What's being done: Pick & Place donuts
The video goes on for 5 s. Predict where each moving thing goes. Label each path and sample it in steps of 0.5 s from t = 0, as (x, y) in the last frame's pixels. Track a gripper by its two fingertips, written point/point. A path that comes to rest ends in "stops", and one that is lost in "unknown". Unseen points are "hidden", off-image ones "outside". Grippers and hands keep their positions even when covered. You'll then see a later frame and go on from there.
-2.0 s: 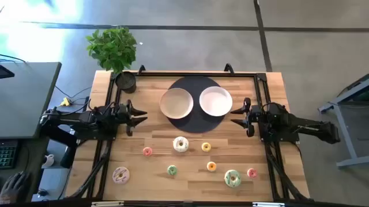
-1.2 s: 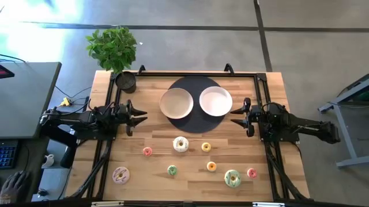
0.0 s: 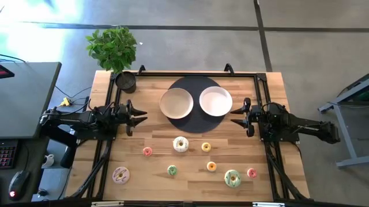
robot's left gripper: (147, 114)/(148, 118) (147, 114)/(148, 118) (147, 114)/(148, 118) (147, 114)/(148, 118) (147, 114)/(148, 118) (147, 114)/(148, 118) (147, 114)/(148, 118) (147, 114)/(148, 118) (147, 113)/(148, 117) (143, 104)/(144, 108) (141, 101)/(141, 104)
robot's right gripper: (231, 120)/(230, 113) (231, 120)/(230, 113) (231, 120)/(230, 113) (231, 120)/(230, 113) (231, 120)/(230, 113) (231, 120)/(230, 113) (231, 120)/(230, 113) (231, 120)/(231, 113) (232, 112)/(232, 105) stops

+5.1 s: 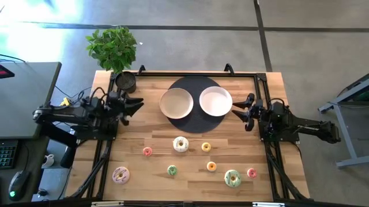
large white donut: (181, 144) (181, 144) (181, 144) (181, 144) (181, 144) (182, 142) (180, 125) (174, 101) stops
robot's left gripper: (145, 100)/(145, 104) (169, 120)/(171, 124) (181, 134)/(182, 138) (178, 134)/(180, 138) (179, 136)/(181, 140) (181, 138)/(181, 139) (177, 117)/(177, 117) (171, 96)/(171, 96) (171, 94)/(173, 96) stops

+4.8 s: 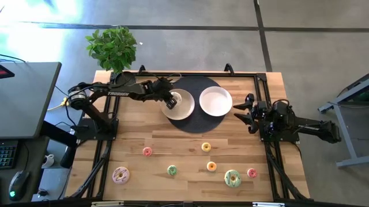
large green donut: (232, 178) (232, 178) (232, 178) (232, 178) (232, 178) (232, 178) (232, 178) (232, 178) (232, 179) (219, 168) (206, 144)
robot's left gripper: (171, 94)/(173, 96) (171, 94)/(173, 96) (172, 93)/(174, 95) (172, 93)/(174, 95) (171, 89)/(176, 95) (177, 88)/(181, 94) stops
robot's right gripper: (234, 114)/(234, 107) (234, 114)/(233, 107) (234, 114)/(234, 107) (234, 112)/(234, 105) (234, 108)/(235, 101) (235, 118)/(233, 110) (229, 154)/(225, 147) (233, 174)/(229, 168) (235, 179)/(232, 173) (221, 163)/(221, 161) (204, 108)/(204, 107)

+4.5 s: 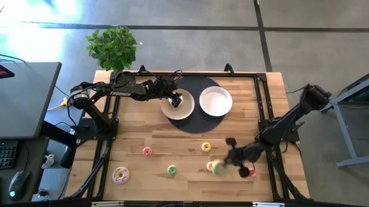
large green donut: (219, 168) (206, 144) (194, 120) (186, 105) stops
robot's left gripper: (178, 89)/(182, 94) (178, 89)/(182, 94) (178, 89)/(182, 94) (178, 89)/(182, 94) (178, 89)/(182, 95) (176, 88)/(181, 93) (175, 90)/(180, 94) (174, 94)/(178, 99) (146, 126)/(147, 133) (127, 155)/(128, 164) (120, 163)/(121, 171)
robot's right gripper: (221, 163)/(221, 161) (204, 108)/(204, 107) (194, 104)/(195, 104) (186, 102)/(187, 101) (189, 103)/(191, 100) (189, 103)/(191, 98) (188, 99)/(191, 93) (192, 96)/(196, 90) (196, 97)/(199, 90) stops

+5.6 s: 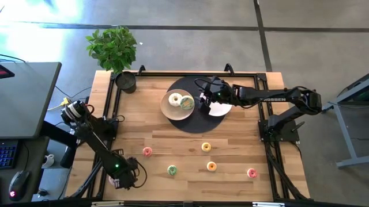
large lilac donut: (117, 178) (125, 174) (150, 139) (173, 110) (174, 109) stops
small yellow donut: (206, 147) (206, 147) (206, 147) (206, 147) (206, 147) (206, 147) (206, 147) (206, 147) (206, 147) (212, 128) (217, 108)
small pink donut: (148, 152) (148, 152) (149, 147) (150, 144) stops
robot's left gripper: (122, 169)/(122, 171) (128, 167)/(128, 167) (150, 142)/(150, 142) (173, 103)/(173, 103) (172, 104)/(172, 104) (174, 102)/(175, 105) (173, 102)/(175, 106) (175, 101)/(177, 105) (183, 97)/(185, 101) stops
robot's right gripper: (196, 97)/(199, 90) (196, 97)/(199, 90) (196, 97)/(199, 90) (196, 97)/(199, 90) (196, 97)/(199, 89) (197, 100)/(200, 93) (203, 133)/(204, 126) (208, 148)/(207, 141) (206, 148)/(207, 141) (205, 139)/(205, 139) (218, 96)/(218, 96)

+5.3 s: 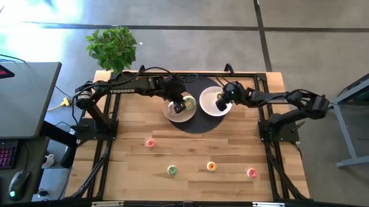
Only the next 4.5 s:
small pink donut: (252, 173) (252, 173) (252, 173) (252, 173) (252, 173) hidden hidden (225, 141) (223, 104) (223, 101)
robot's left gripper: (183, 97)/(185, 101) (183, 97)/(185, 101) (184, 100)/(185, 104) (177, 102)/(179, 106) (179, 102)/(181, 106) (180, 102)/(182, 106) (180, 102)/(182, 106) (174, 95)/(176, 99) (175, 94)/(177, 99) (176, 94)/(179, 98)
robot's right gripper: (220, 95)/(220, 95) (217, 95)/(219, 93) (217, 102)/(220, 99) (228, 141)/(229, 136) (255, 166)/(255, 162) (255, 173)/(255, 168) (250, 170)/(251, 168) (227, 140)/(227, 140) (225, 103)/(225, 103) (224, 101)/(225, 100)

